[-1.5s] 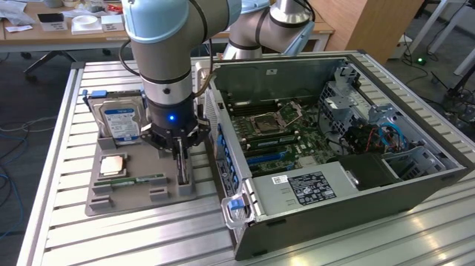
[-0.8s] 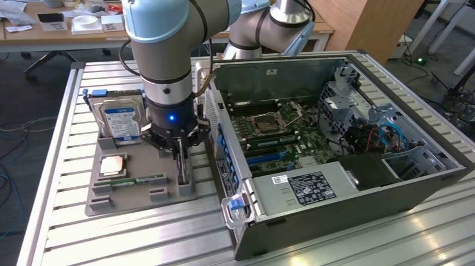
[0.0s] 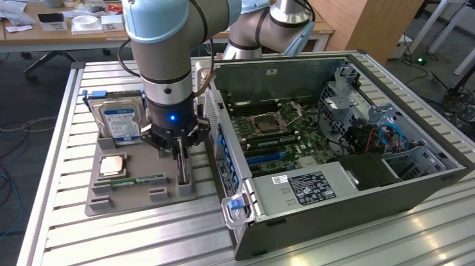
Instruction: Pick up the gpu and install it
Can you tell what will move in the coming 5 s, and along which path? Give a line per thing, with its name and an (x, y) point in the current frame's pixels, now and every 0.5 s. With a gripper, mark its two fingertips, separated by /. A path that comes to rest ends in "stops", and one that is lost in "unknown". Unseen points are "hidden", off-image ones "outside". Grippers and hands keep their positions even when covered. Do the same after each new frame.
graphics card: (181, 155) (181, 152) (180, 149) (180, 143) (179, 136) (178, 128) (177, 121) (176, 112) (176, 103) (175, 97) (174, 91)
gripper: (185, 157)/(176, 158) (185, 156)/(176, 157) (184, 152)/(176, 153) (184, 145)/(175, 146) (183, 138)/(174, 139) (183, 130)/(173, 131) (182, 122)/(172, 123) (181, 113)/(171, 114) (181, 103)/(170, 104) (180, 94)/(169, 95) (180, 87)/(169, 88)

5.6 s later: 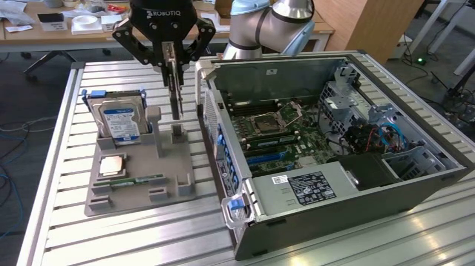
graphics card: (174, 85) (176, 85) (178, 84) (180, 84) (187, 83) (198, 82) (211, 81) (224, 80) (237, 79) (249, 78) (260, 77)
gripper: (179, 83)/(168, 84) (179, 83)/(168, 84) (179, 83)/(168, 84) (183, 83)/(172, 83) (191, 82)/(180, 83) (201, 81)/(191, 82) (212, 80)/(202, 81) (224, 79)/(214, 79) (237, 78)/(227, 78) (249, 76)/(239, 77) (260, 75)/(250, 76)

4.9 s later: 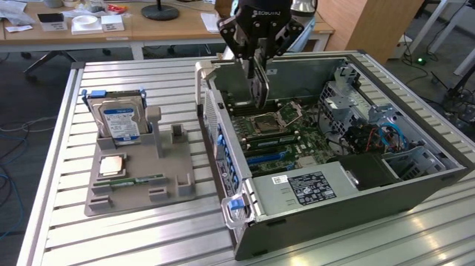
graphics card: (258, 77) (268, 76) (278, 75) (288, 74) (296, 73) (305, 72) (314, 71) (322, 71) (327, 70) (329, 70) (332, 70)
gripper: (258, 75)/(248, 76) (268, 75)/(259, 75) (278, 74)/(269, 74) (288, 73)/(279, 73) (297, 72)/(288, 73) (306, 71)/(297, 72) (314, 71)/(306, 71) (322, 70)/(314, 70) (329, 69)/(321, 70) (331, 69)/(323, 70) (337, 69)/(329, 69)

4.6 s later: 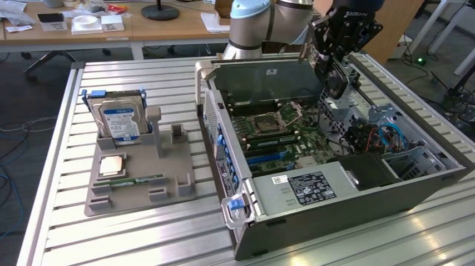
gripper: (332, 69)/(324, 70) (338, 69)/(330, 69) stops

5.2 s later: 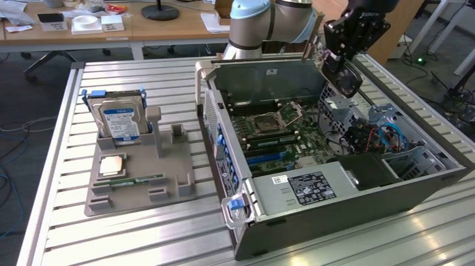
graphics card: (336, 68) (335, 68) (333, 67) (332, 67) (331, 67) (330, 67) (329, 68) stops

